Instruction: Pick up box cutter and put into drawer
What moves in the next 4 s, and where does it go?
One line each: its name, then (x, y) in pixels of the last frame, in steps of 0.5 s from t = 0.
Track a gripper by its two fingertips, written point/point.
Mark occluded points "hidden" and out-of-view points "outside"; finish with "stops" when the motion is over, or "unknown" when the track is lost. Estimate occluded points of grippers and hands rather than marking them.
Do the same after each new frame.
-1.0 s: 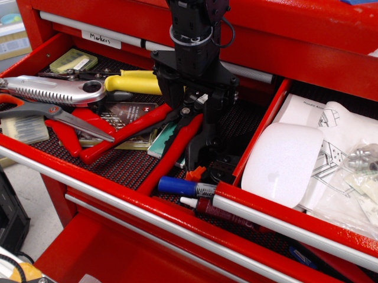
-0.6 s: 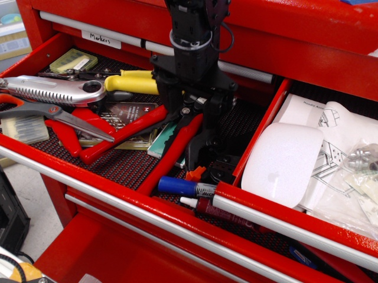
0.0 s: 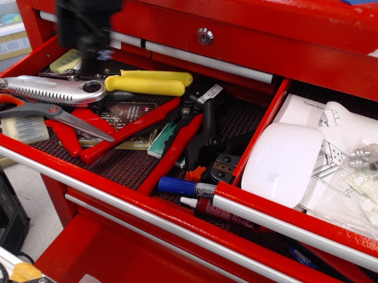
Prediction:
silver box cutter: (53, 90) (53, 90) (53, 90) (58, 86) (56, 94) (58, 104) (94, 81) (222, 108) (356, 118)
orange and gray scissors: (40, 113) (40, 113) (40, 113) (47, 109) (52, 117) (46, 122) stops
wide red tool drawer: (162, 144) (162, 144) (162, 144) (168, 139) (169, 137) (165, 142) stops
black robot gripper: (69, 49)/(89, 75) (50, 65)/(48, 88) (54, 83)/(49, 106) (61, 84)/(57, 105) (62, 90)/(63, 108) (64, 99)/(67, 115) (108, 80)/(123, 91) (230, 103)/(253, 112) (353, 106)/(377, 122)

